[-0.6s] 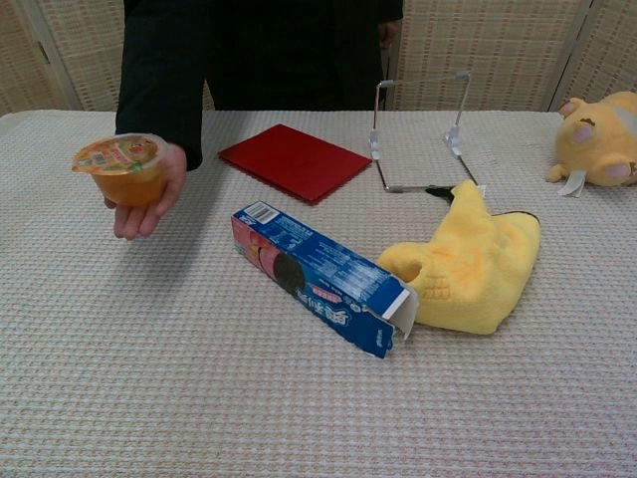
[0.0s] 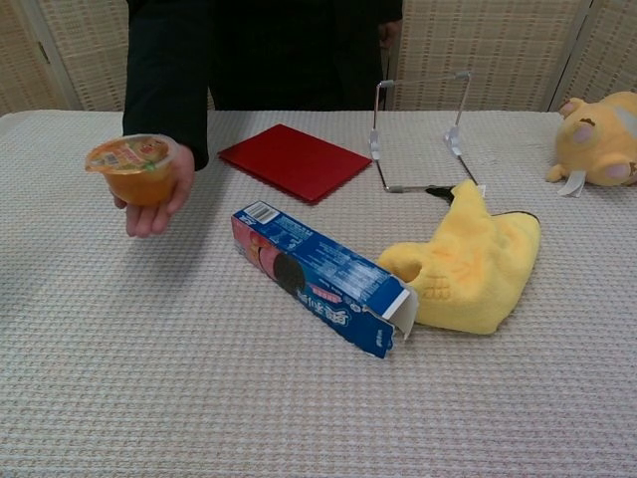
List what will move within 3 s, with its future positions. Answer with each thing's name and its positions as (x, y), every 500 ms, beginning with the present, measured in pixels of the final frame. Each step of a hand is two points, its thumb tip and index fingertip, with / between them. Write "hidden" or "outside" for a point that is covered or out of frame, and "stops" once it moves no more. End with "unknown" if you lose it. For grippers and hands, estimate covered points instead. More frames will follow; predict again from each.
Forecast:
orange jelly cup: (137, 169) (133, 167) (135, 167) (135, 165) (107, 144) (48, 174) (34, 222)
five-fingered robot hand: outside (75, 183)/(142, 87) (126, 192)/(194, 119) (147, 200)/(195, 151) (129, 180)/(156, 136) (73, 211)/(100, 165) (58, 257)/(83, 214)
human hand on the left: (119, 205)/(131, 234) (116, 204)/(128, 232) (118, 203)/(130, 233) (118, 201)/(132, 231) (118, 198)/(134, 220) stops

